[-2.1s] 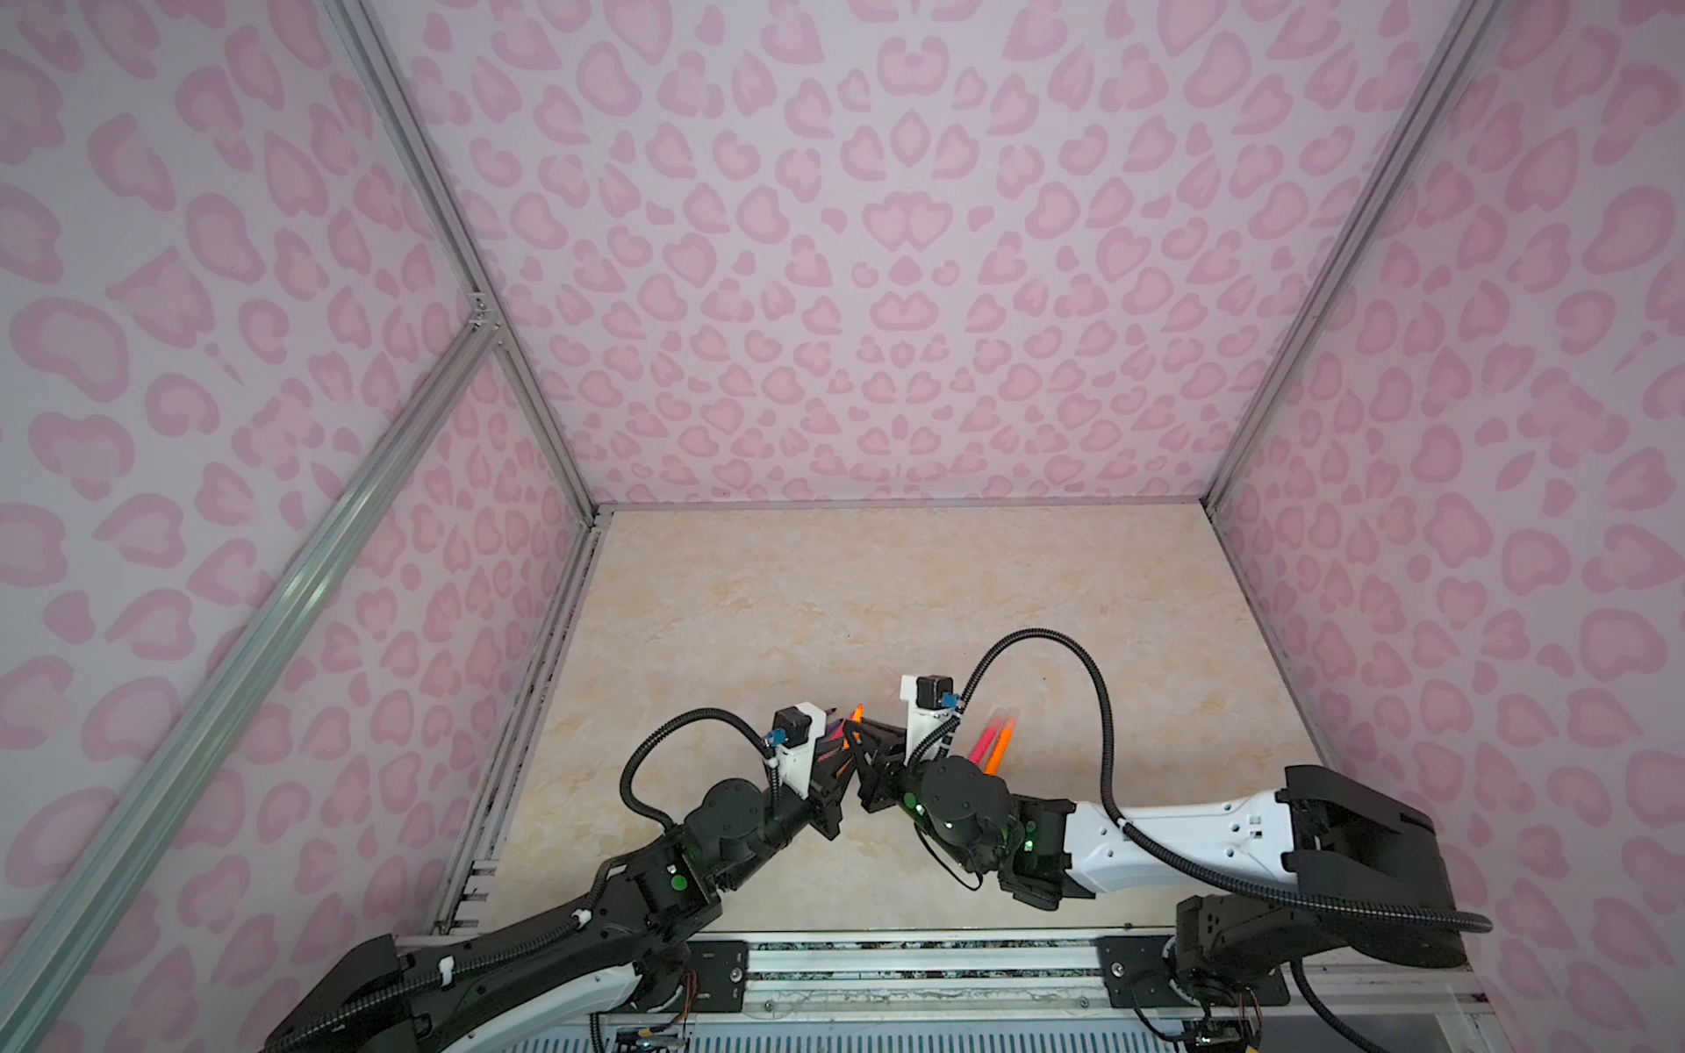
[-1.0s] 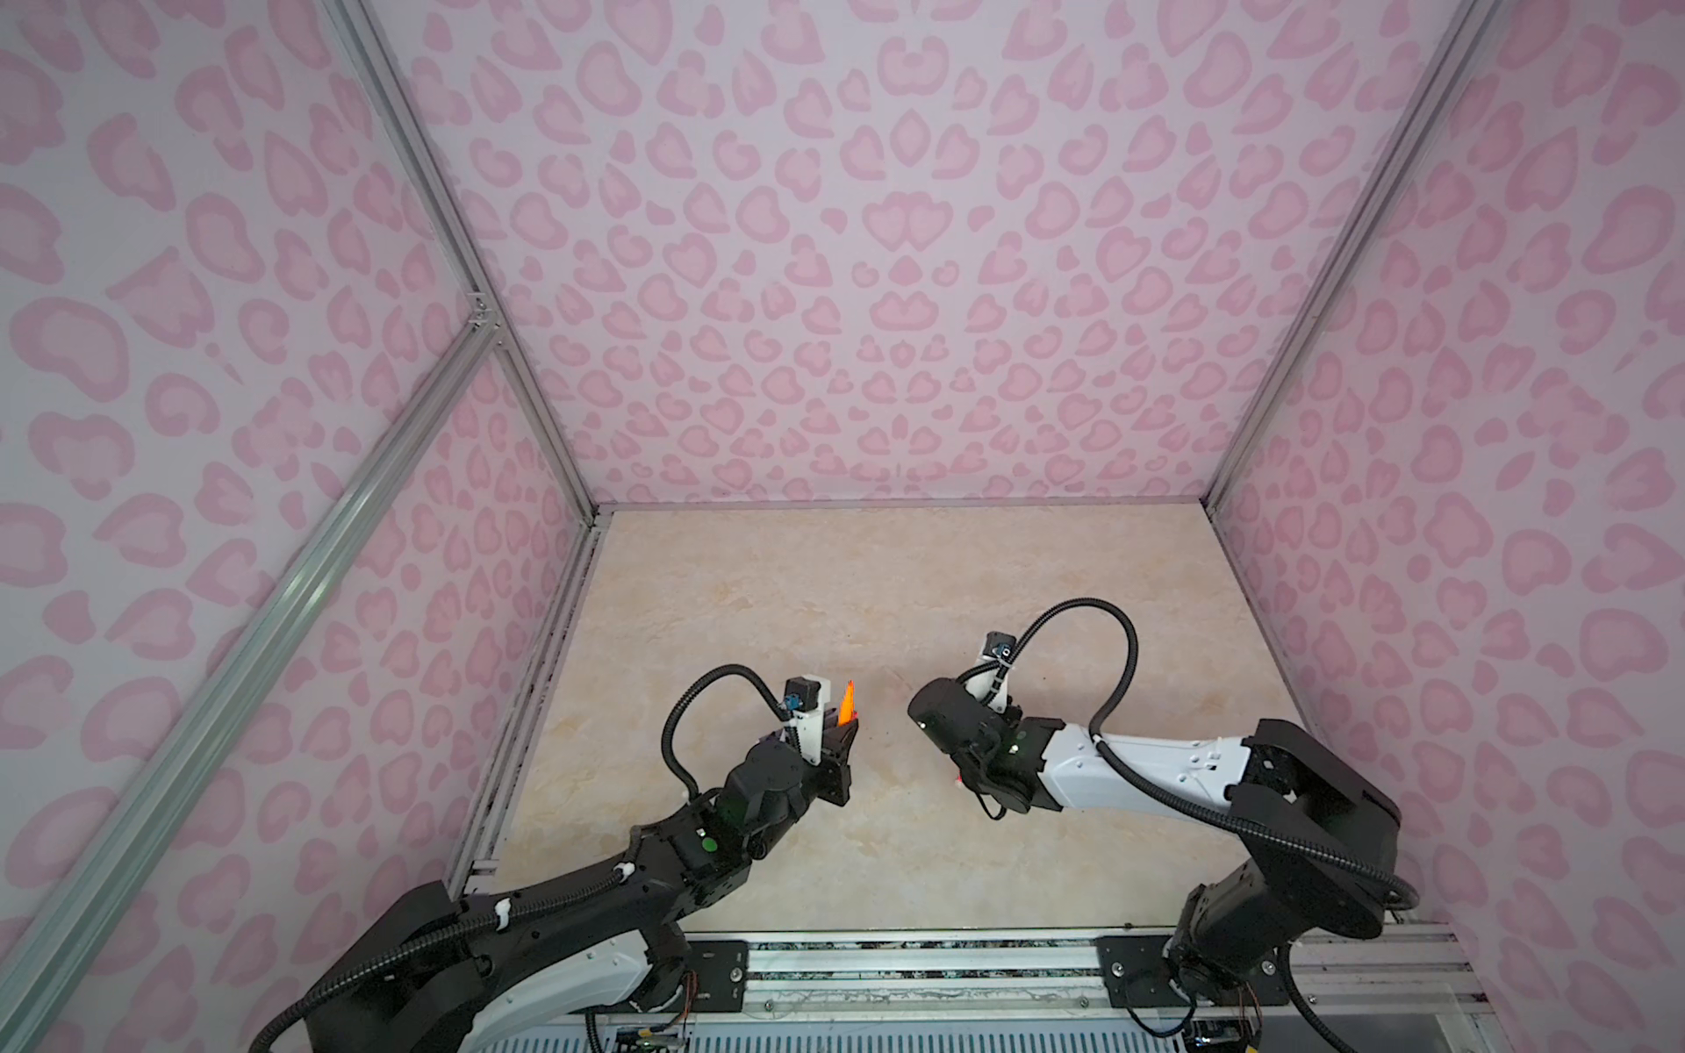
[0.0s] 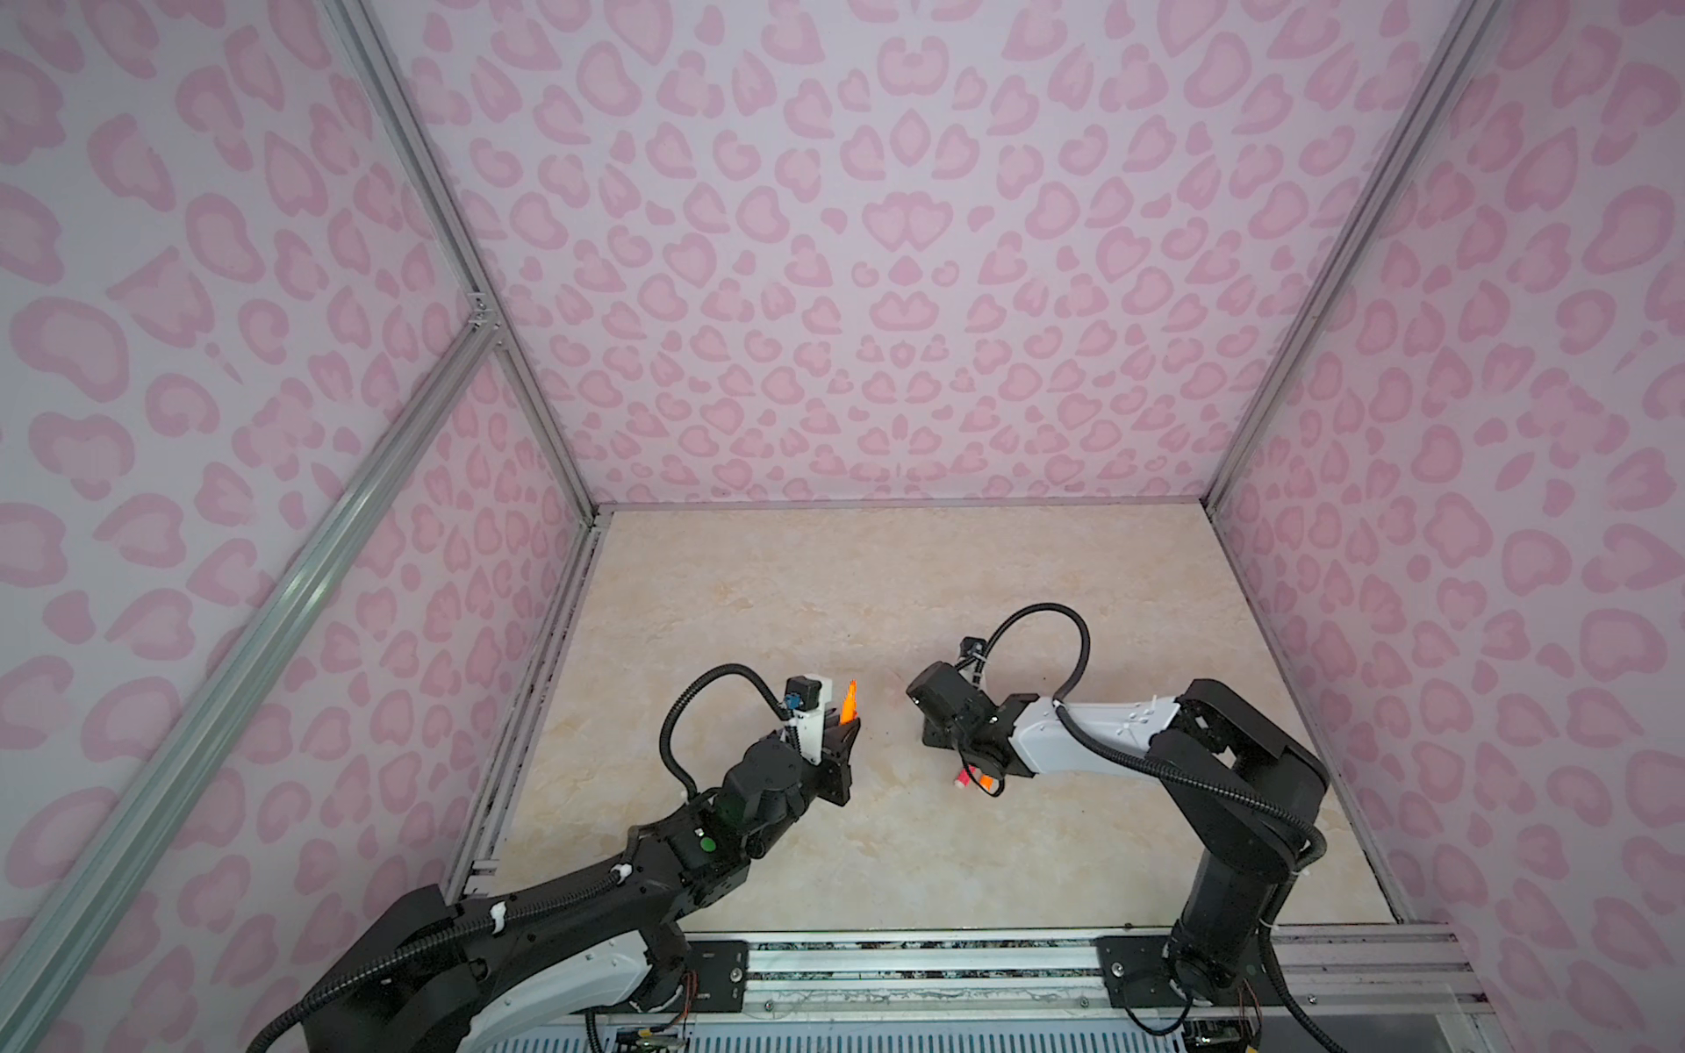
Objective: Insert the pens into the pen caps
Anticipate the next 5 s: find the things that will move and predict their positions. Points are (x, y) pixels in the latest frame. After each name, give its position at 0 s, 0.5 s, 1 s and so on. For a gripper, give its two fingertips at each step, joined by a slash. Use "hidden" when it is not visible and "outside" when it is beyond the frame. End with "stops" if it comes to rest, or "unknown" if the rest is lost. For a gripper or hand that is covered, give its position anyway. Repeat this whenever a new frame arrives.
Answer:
orange pen: (845, 719) (844, 719) (842, 719) (844, 720) (854, 728) (869, 742) (873, 748) (870, 744) (867, 742) (860, 739) (855, 730)
clear pen cap: hidden hidden hidden hidden (927, 677) (907, 675) (888, 686) (881, 688) (877, 692) stops
robot's left gripper: (850, 719)/(858, 722) (849, 718)/(858, 721) (848, 718)/(856, 721) (847, 718)/(856, 721) (860, 729)/(868, 733) (882, 745)/(889, 750) (882, 745)/(889, 751) (881, 745)/(888, 750) (878, 743)/(885, 748) (872, 733)/(879, 737) (869, 726)/(876, 731)
robot's right gripper: (941, 712)/(960, 715) (945, 710)/(960, 712) (954, 718)/(961, 719) (956, 686)/(963, 685) (928, 678)/(934, 675) (908, 672)/(913, 670) (885, 683)/(890, 679) (882, 682)/(886, 679) (874, 686)/(878, 683) stops

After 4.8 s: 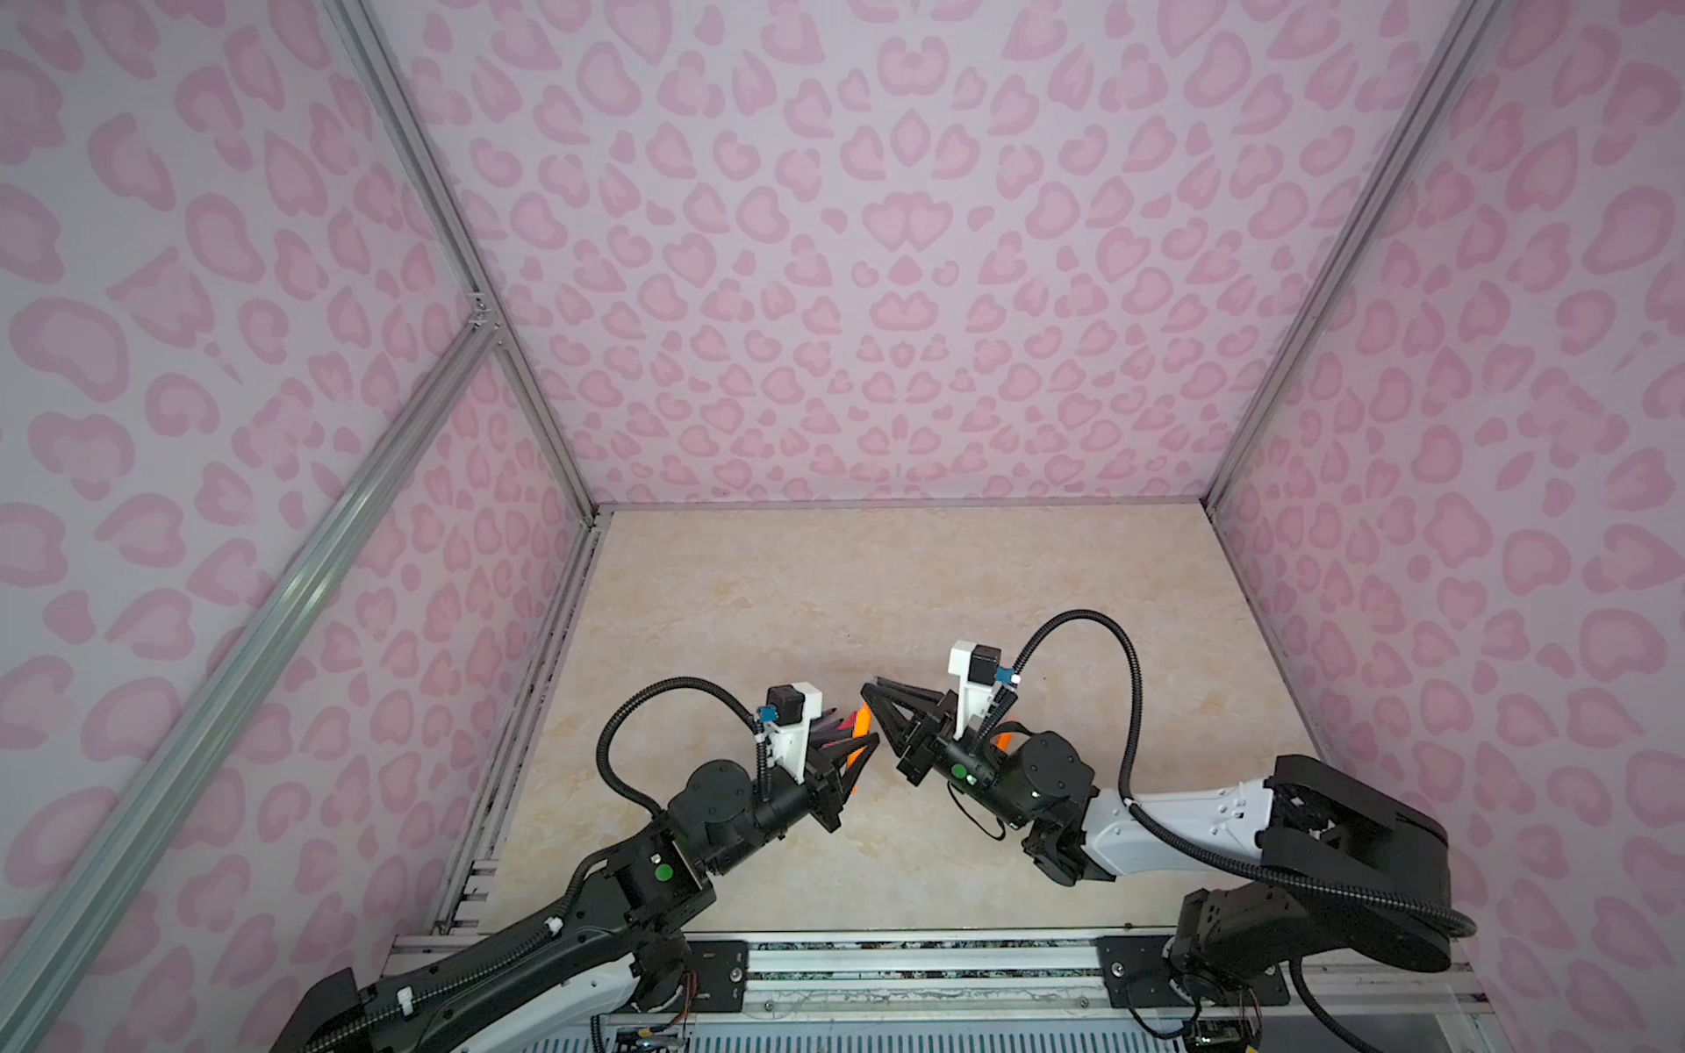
orange pen: (856, 734) (853, 724) (860, 724) (867, 732) (871, 733) (872, 731) (874, 724) (870, 713) (876, 704) (926, 723) hidden
clear pen cap: (866, 692) (861, 684) (867, 687) (877, 698) (881, 698) (884, 698) (890, 697) (887, 687) (887, 670) (936, 689) hidden
robot's left gripper: (869, 730)/(876, 735) (866, 718)/(873, 724) (872, 721)/(880, 728) (883, 728)/(890, 734) (884, 726)/(892, 732) (884, 725)/(892, 731) (883, 710)/(891, 717) (878, 704)/(885, 711) (877, 700)/(885, 706) (920, 720)/(928, 723) (964, 728)/(972, 731)
robot's right gripper: (865, 688)/(869, 685) (866, 695)/(873, 684) (869, 687)/(887, 667) (868, 676)/(893, 662) (868, 674)/(883, 667) (872, 675)/(875, 673) (876, 672)/(880, 670) (878, 670)/(882, 668) (890, 683)/(917, 671) (998, 642)/(1031, 642) (1086, 633)/(1125, 645)

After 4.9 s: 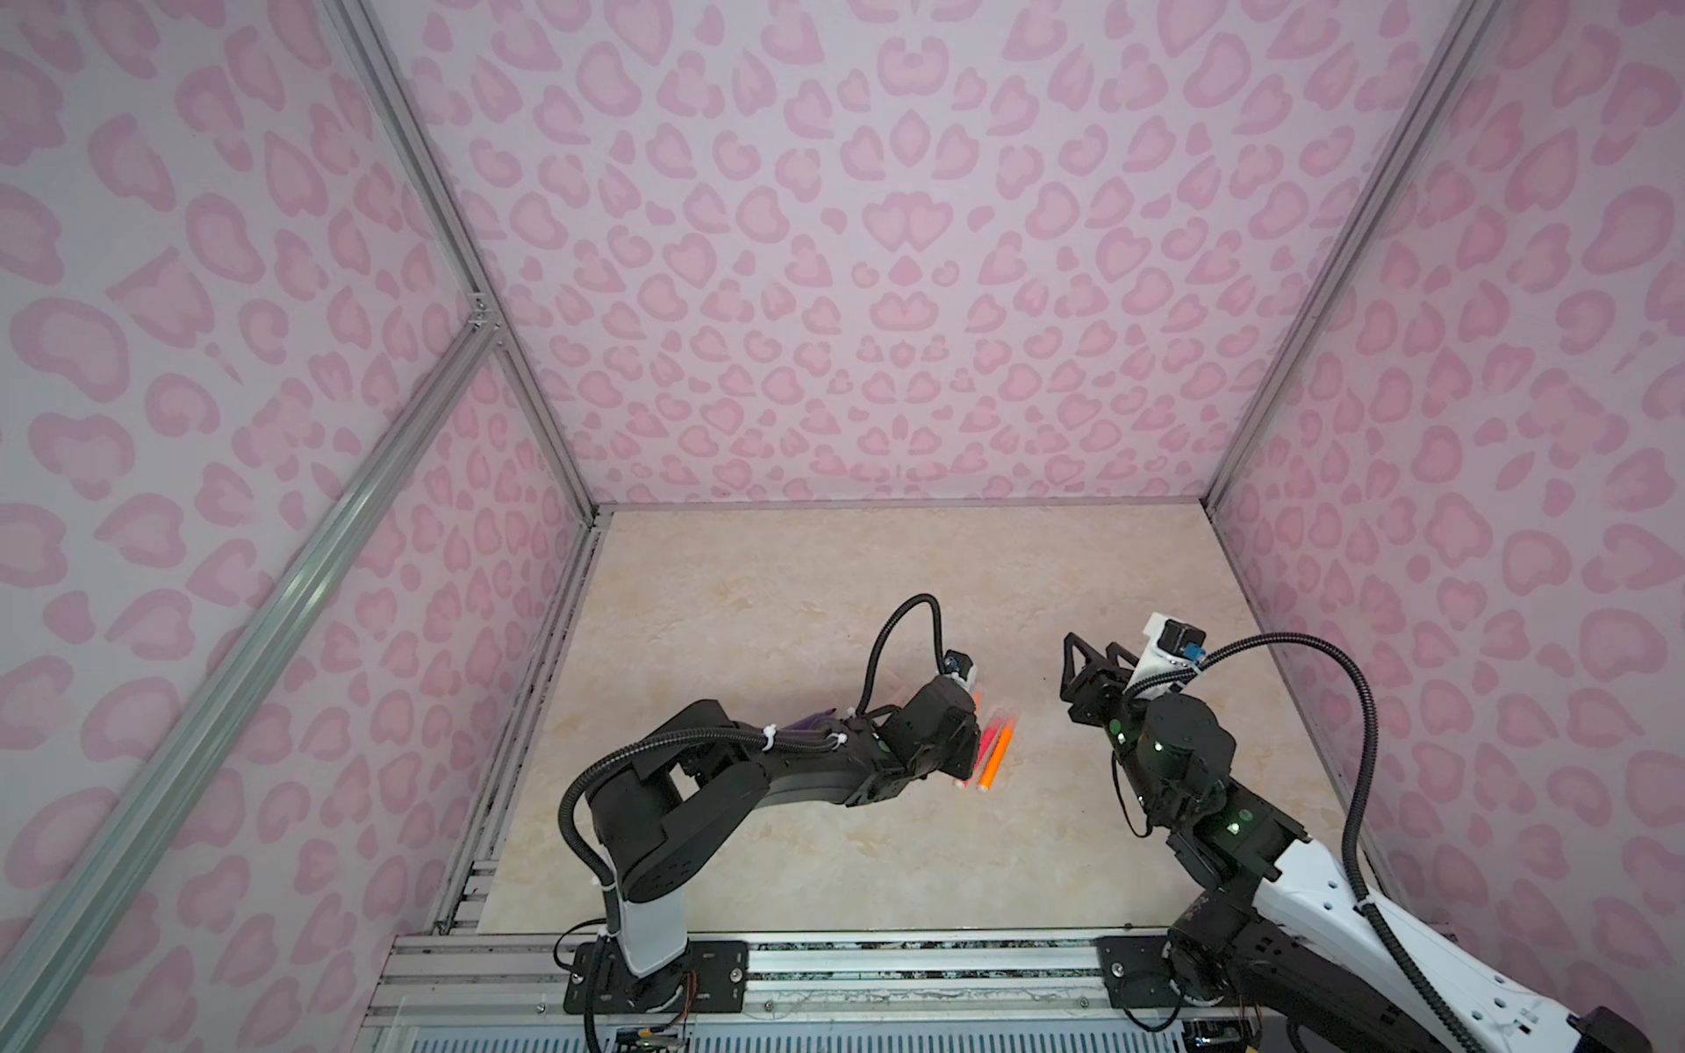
robot's left gripper: (966, 728)/(974, 731) (958, 735)/(966, 738) (953, 731)/(972, 738) (919, 693)/(949, 704) (830, 731)/(862, 740) (823, 744)/(853, 753) (830, 752)/(854, 759) (843, 744)/(865, 751) (853, 741)/(862, 743) (841, 750)/(848, 752) (862, 759)/(868, 762)
robot's right gripper: (1069, 636)/(1107, 646) (1132, 661)/(1174, 680) (1143, 672)/(1185, 695) (1147, 685)/(1188, 708) (1139, 680)/(1179, 702) (1140, 680)/(1181, 701) (1139, 679)/(1180, 701) (1137, 681)/(1178, 702) (1136, 681)/(1177, 702) (1099, 677)/(1136, 695) (915, 717)/(951, 712)

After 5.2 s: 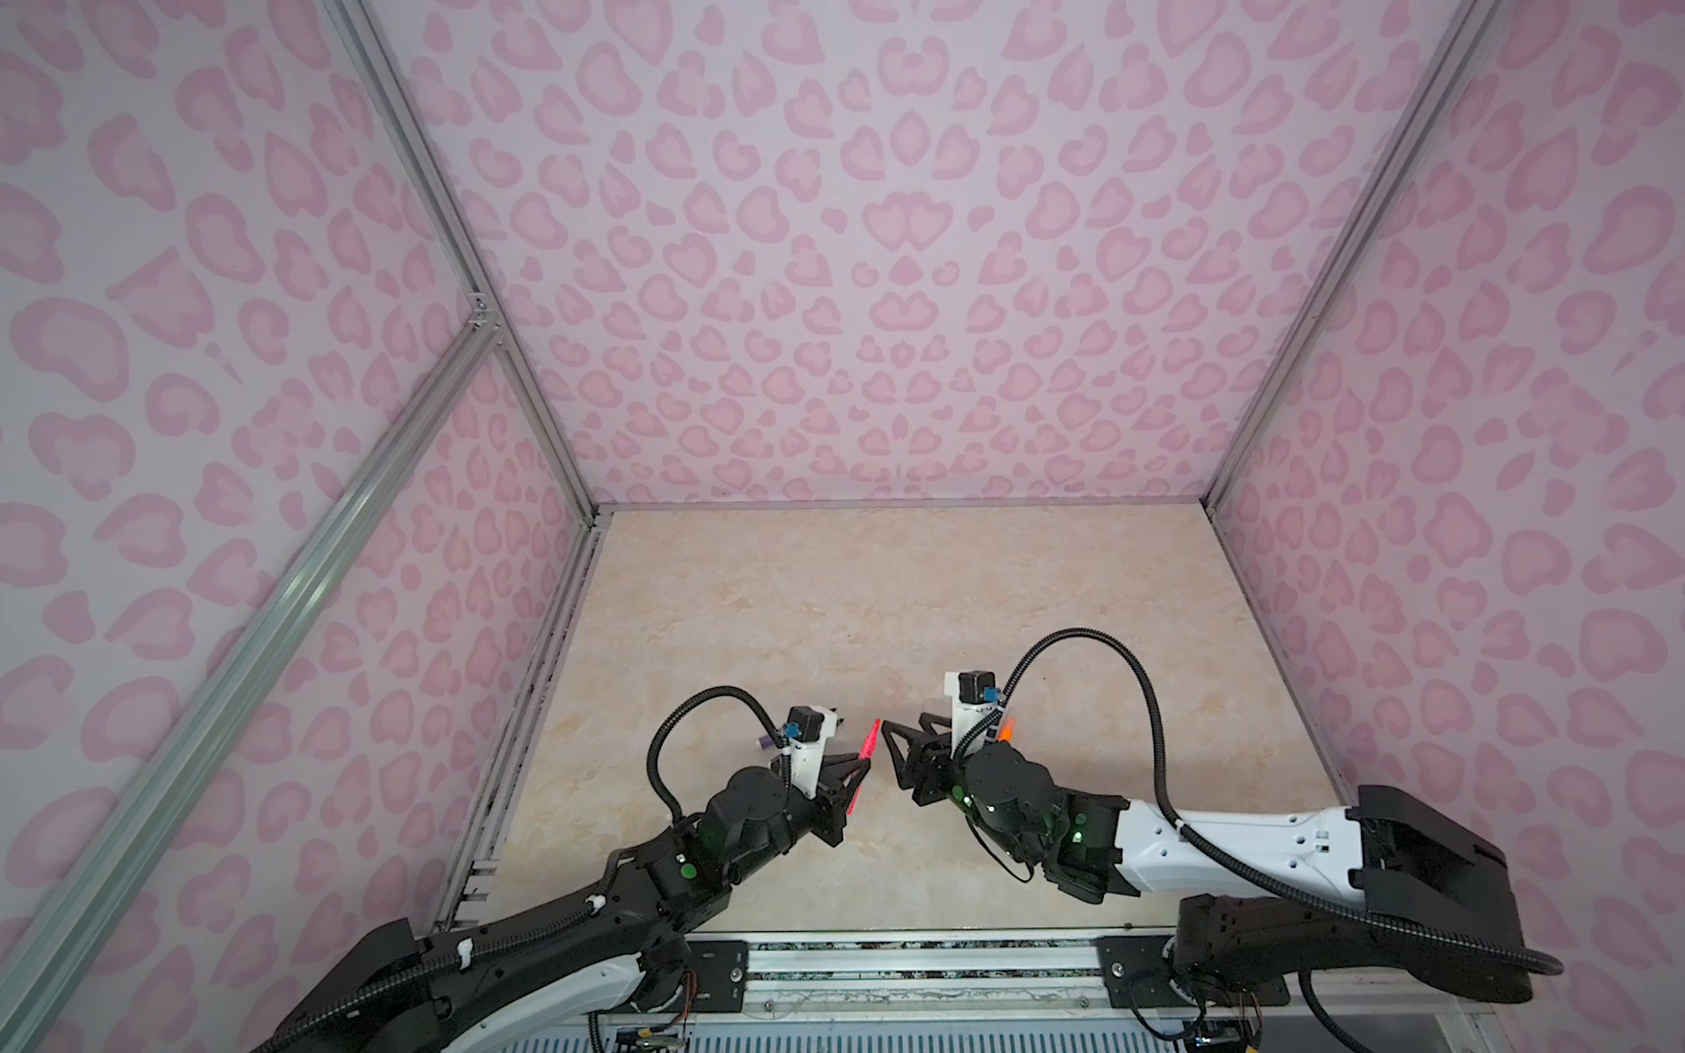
robot's right gripper: (884, 726)/(918, 719) (858, 741)/(889, 734) (836, 730)/(862, 725) (841, 734)/(849, 732) (840, 731)/(847, 729) (827, 738)/(834, 737) (823, 740)/(853, 734) (918, 697)/(948, 701) (908, 693)/(938, 695) (920, 709)/(947, 709) (925, 708)/(943, 708)

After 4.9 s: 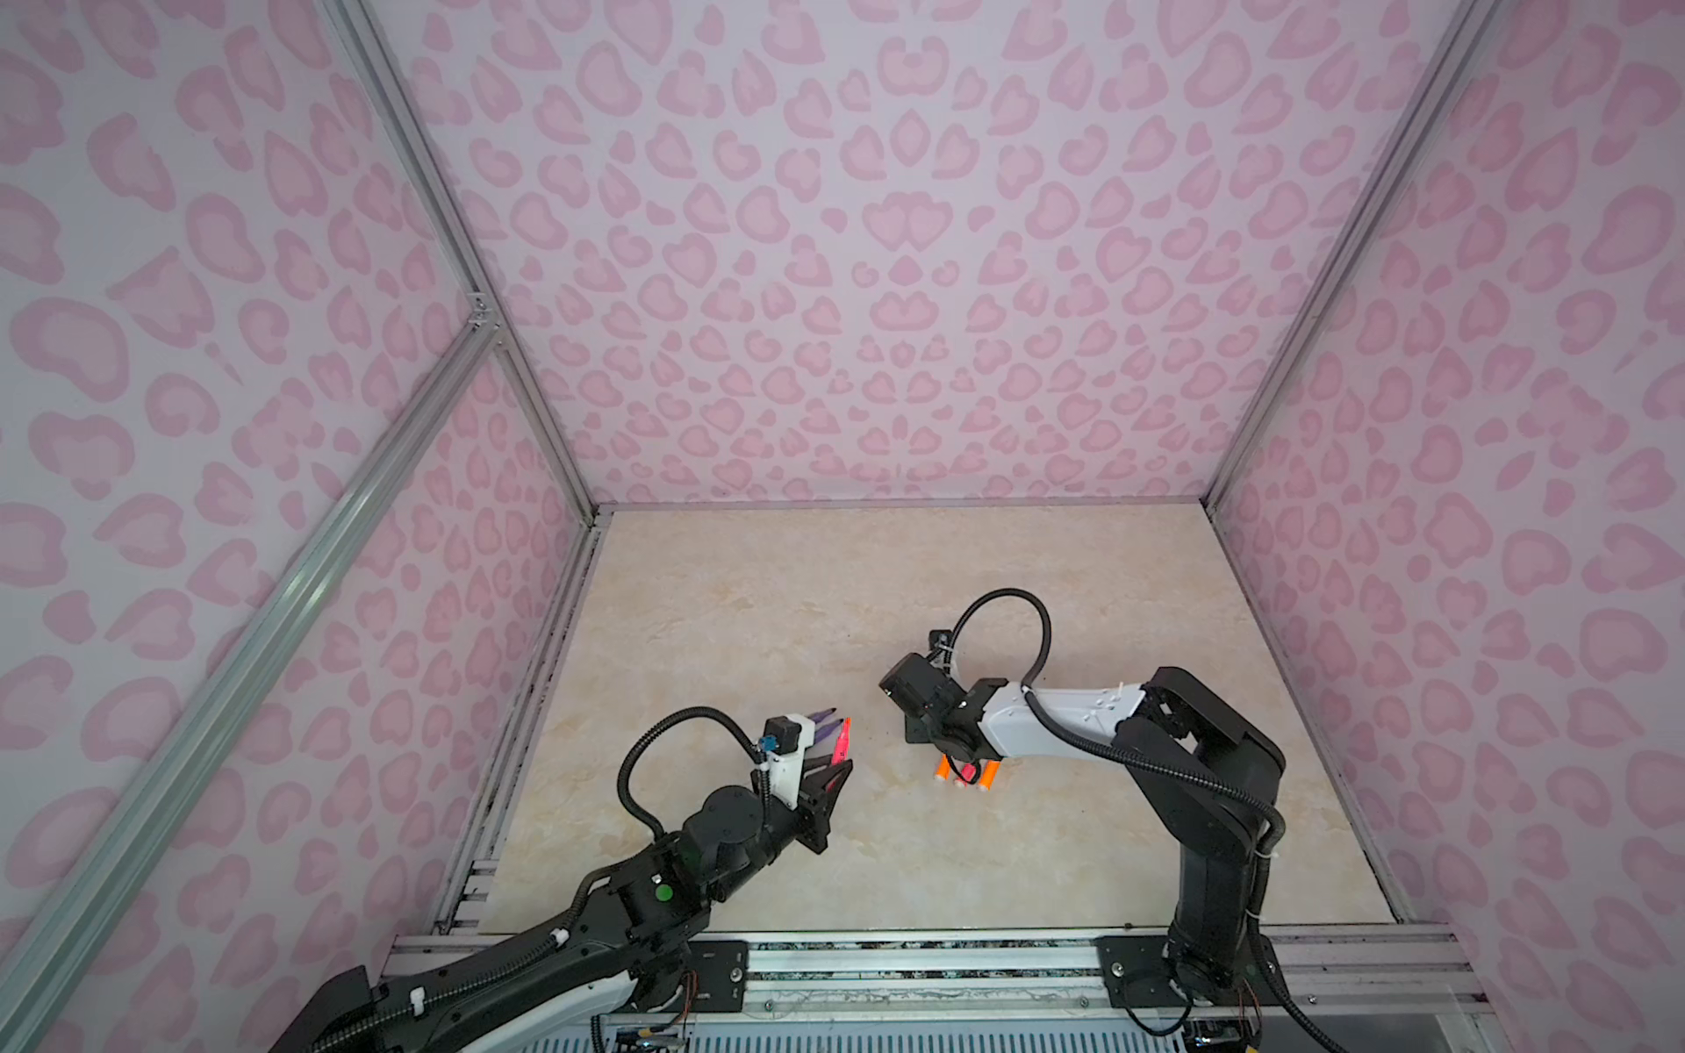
clear pen cap: hidden hidden hidden hidden hidden (888, 690) (866, 693) (860, 696) (853, 706) (853, 716) (855, 736)
robot's right gripper: (925, 709)/(943, 708) (923, 706)/(940, 705) (925, 704)/(934, 704) (933, 685)/(940, 685) (922, 679)/(929, 678) (881, 695)/(886, 694) (864, 688)/(869, 687) (858, 691)/(864, 691) (853, 701)/(859, 700) (850, 714)/(855, 713) (856, 732)/(861, 731)

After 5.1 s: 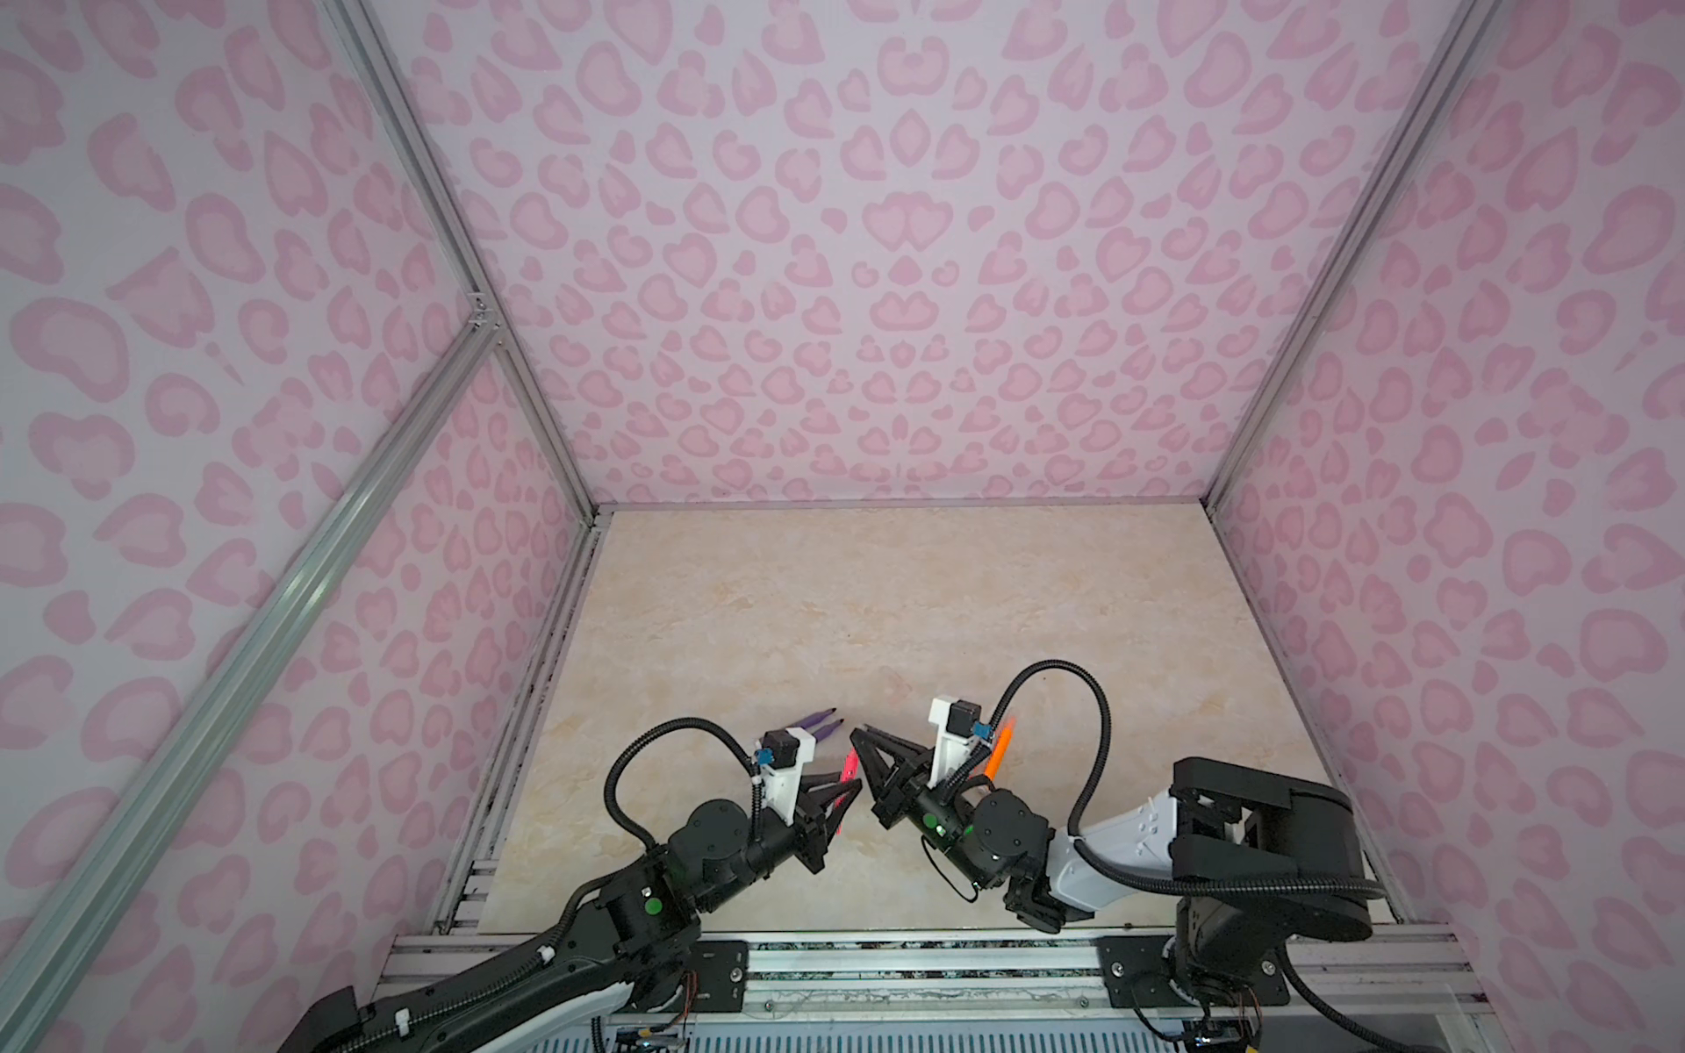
robot's right gripper: (855, 733)/(859, 732) (841, 730)/(865, 718) (828, 688)/(857, 683) (823, 703)/(844, 699) (826, 713)/(832, 712) (832, 729)/(838, 728) (826, 745)/(832, 744) (828, 753)/(833, 752) (833, 741)/(838, 740) (854, 731)/(859, 729) (865, 732)/(870, 729)

